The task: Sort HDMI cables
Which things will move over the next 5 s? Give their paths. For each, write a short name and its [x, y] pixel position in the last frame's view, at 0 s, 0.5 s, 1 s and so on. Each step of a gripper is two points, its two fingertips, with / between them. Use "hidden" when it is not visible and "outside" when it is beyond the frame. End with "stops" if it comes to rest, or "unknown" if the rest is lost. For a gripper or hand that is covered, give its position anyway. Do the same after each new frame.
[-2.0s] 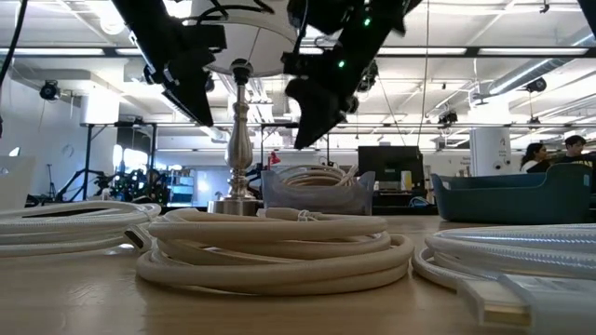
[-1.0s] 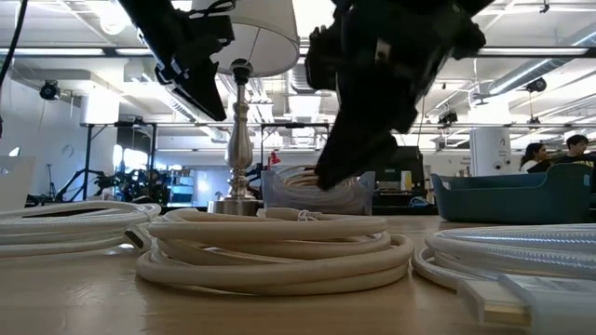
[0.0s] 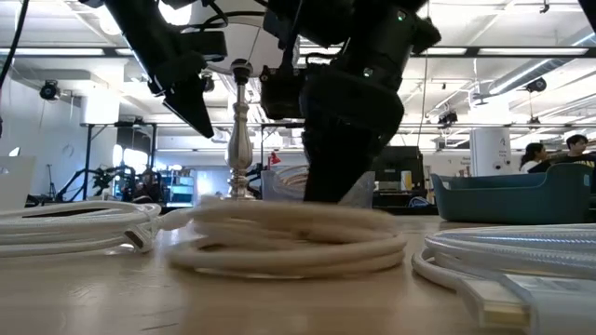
beige coiled cable: [287, 239] [319, 224] [319, 225] [321, 226] [333, 228] [331, 212] [317, 156] [318, 158] [320, 177] stops
robot's left gripper: [208, 132]/[211, 132] [211, 130]/[214, 131] [212, 129]/[215, 130] [213, 129]/[216, 129] [213, 129]/[216, 129] [214, 129]/[216, 129] [216, 127]/[220, 127] stops
robot's right gripper: [305, 229]/[306, 228] [327, 134]/[328, 133] [332, 156]/[332, 156] [342, 205]/[350, 206] [362, 239]/[373, 237] [340, 221]/[341, 221] [323, 104]/[324, 103] [333, 141]/[335, 140] [332, 163]/[335, 159] [328, 152]/[335, 145] [332, 152]/[339, 145]

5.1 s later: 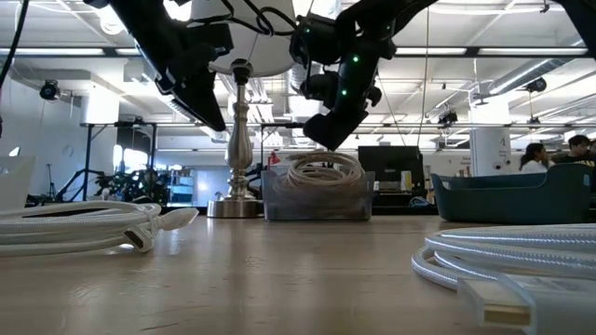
white braided HDMI cable: [523, 270] [523, 270] [523, 270] [523, 270] [523, 271] [522, 264] [498, 227] [462, 167] [466, 140] [488, 147] [488, 146]
robot's right gripper: [332, 149]/[339, 142] [361, 143]/[367, 138] [462, 133]/[458, 138] [567, 199]/[554, 209] [589, 246]/[582, 254] [584, 259]/[573, 264] [476, 192]/[475, 193] [441, 128]/[441, 128] [464, 109]/[464, 108] [519, 127]/[520, 127] [519, 132]/[521, 131]

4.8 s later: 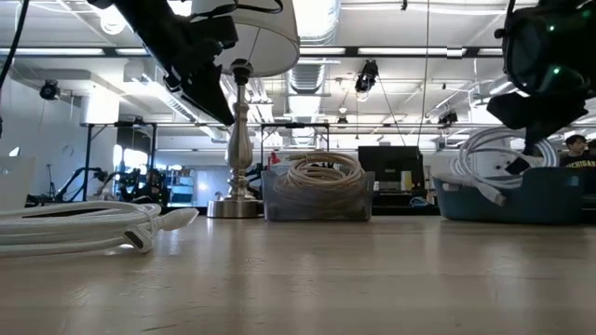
white braided HDMI cable: [501, 166] [468, 116] [487, 128] [502, 152] [516, 176] [520, 186] stops
white braided HDMI cable: [74, 229] [74, 229] [74, 229] [74, 229] [74, 229] [74, 229] [72, 232] [68, 233] [61, 234] [56, 235] [53, 236]
robot's left gripper: [228, 120]/[231, 119] [229, 119]/[232, 119] [229, 119]/[232, 119] [226, 125]/[228, 125] [223, 134]/[226, 134] [208, 143]/[203, 139] [130, 206]/[116, 202] [122, 197]/[108, 188] [130, 201]/[116, 197] [123, 189]/[107, 181] [102, 223]/[84, 218]
robot's right gripper: [531, 142]/[532, 142] [495, 98]/[497, 98] [514, 106]/[516, 106] [526, 129]/[527, 129] [521, 138]/[527, 132] [503, 131]/[513, 123] [469, 134]/[479, 129] [383, 116]/[391, 116] [366, 154]/[374, 153] [336, 142]/[343, 144] [335, 142]/[341, 143]

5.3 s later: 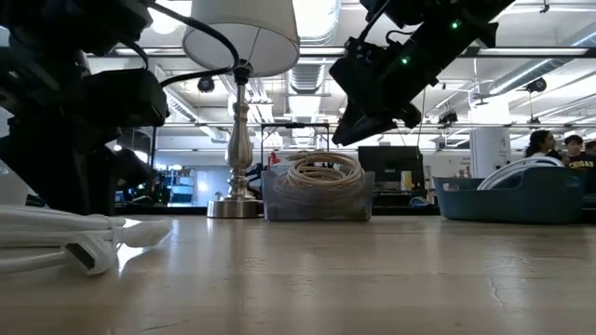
white braided HDMI cable: [51, 238] [57, 238] [159, 215] [190, 210] [198, 212] [208, 214] [247, 209] [360, 175] [427, 166] [493, 156] [512, 162]
robot's left gripper: [100, 224]/[84, 217] [111, 234]/[101, 231] [200, 183]/[199, 183] [212, 169]/[211, 169] [215, 166]/[214, 167] [214, 166]/[214, 167] [214, 166]/[212, 169] [213, 167]/[212, 170] [209, 171]/[208, 174] stops
robot's right gripper: [334, 142]/[341, 143] [299, 131]/[304, 135] [247, 127]/[251, 135] [224, 186]/[231, 188] [231, 194]/[232, 194] [235, 196]/[235, 196] [254, 196]/[254, 196] [370, 127]/[370, 127] [444, 102]/[444, 102] [511, 129]/[511, 128] [534, 142]/[535, 142]

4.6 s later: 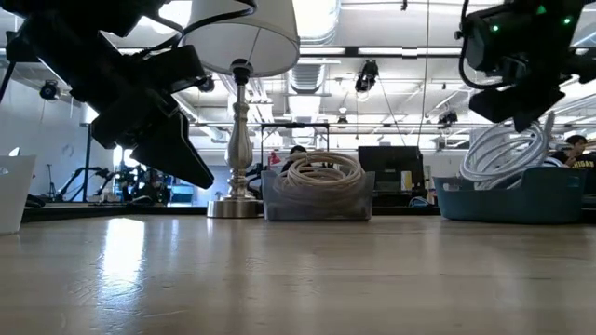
white braided HDMI cable: [507, 154] [513, 164] [516, 173] [514, 180] stops
light blue coiled cable: hidden hidden hidden hidden hidden hidden hidden hidden hidden [545, 249] [370, 199]
robot's left gripper: [207, 174]/[206, 177] [208, 172]/[208, 175] [211, 169]/[211, 172] [226, 157]/[228, 160] [271, 102]/[275, 105] [301, 46]/[309, 44] [302, 46]/[310, 44] [297, 64]/[305, 63] [296, 67]/[304, 65] [295, 71]/[303, 67] [278, 102]/[286, 89]
robot's right gripper: [520, 129]/[521, 129] [533, 145]/[536, 144] [508, 136]/[521, 131] [468, 132]/[478, 136] outside/[592, 128] outside outside outside outside [501, 221]/[498, 220] [356, 164]/[355, 163]

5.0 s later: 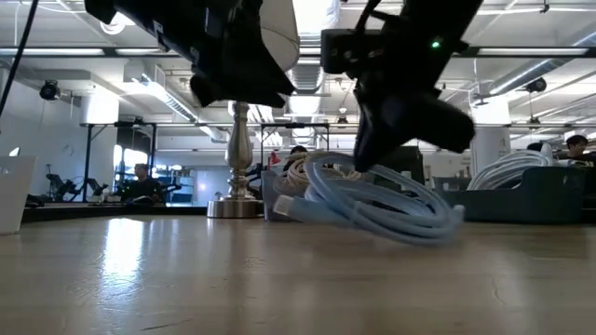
light blue coiled cable: [374, 200] [316, 187] [276, 173] [238, 158] [212, 149] hidden hidden hidden hidden hidden hidden
robot's left gripper: [280, 99]/[288, 87] [285, 143]/[296, 131] [279, 162]/[285, 159] [251, 160]/[252, 160] [184, 98]/[184, 97] [41, 37]/[41, 36] outside outside outside outside outside
robot's right gripper: [358, 166]/[357, 164] [314, 148]/[314, 146] [313, 149]/[313, 146] [303, 148]/[302, 138] [297, 103]/[301, 95] [305, 110]/[308, 102] [307, 114]/[310, 105] [306, 116]/[309, 107] stops

